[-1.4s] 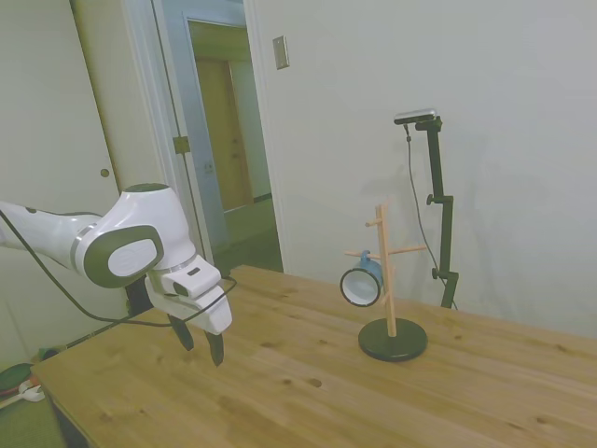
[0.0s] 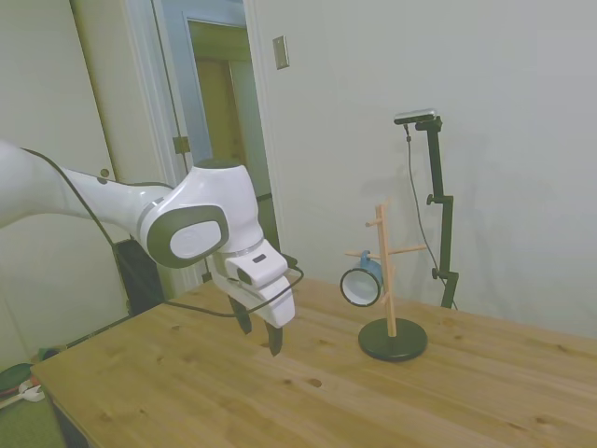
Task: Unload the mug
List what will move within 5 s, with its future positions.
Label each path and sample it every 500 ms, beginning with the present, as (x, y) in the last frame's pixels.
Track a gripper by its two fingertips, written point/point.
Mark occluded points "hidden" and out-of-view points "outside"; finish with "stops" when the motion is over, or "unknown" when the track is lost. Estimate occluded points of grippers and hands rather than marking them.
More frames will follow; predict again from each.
gripper: (276, 351)/(250, 331) (310, 343)/(282, 324) (334, 324)/(303, 309) (354, 306)/(321, 297) (360, 295)/(327, 287) (355, 284)/(323, 277) (365, 279)/(332, 273) (370, 276)/(338, 271) (368, 275)/(340, 271) (360, 274)/(348, 272) (354, 272)/(353, 272)

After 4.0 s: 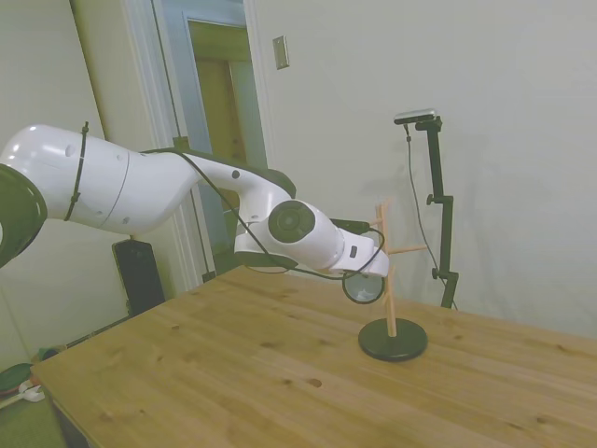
blue enamel mug: (364, 279) (365, 276) (366, 273) (365, 268) (352, 272) (331, 273) (310, 294) (296, 312) (305, 346) (294, 366) (295, 371)
gripper: (368, 275)/(340, 271) (360, 274)/(348, 272) (354, 272)/(353, 272) (351, 267)/(351, 267) (338, 271)/(338, 271) (319, 273)/(319, 273) (292, 298)/(292, 298) (281, 312)/(281, 312) (293, 343)/(293, 343) (281, 361)/(281, 361) (281, 372)/(281, 372)

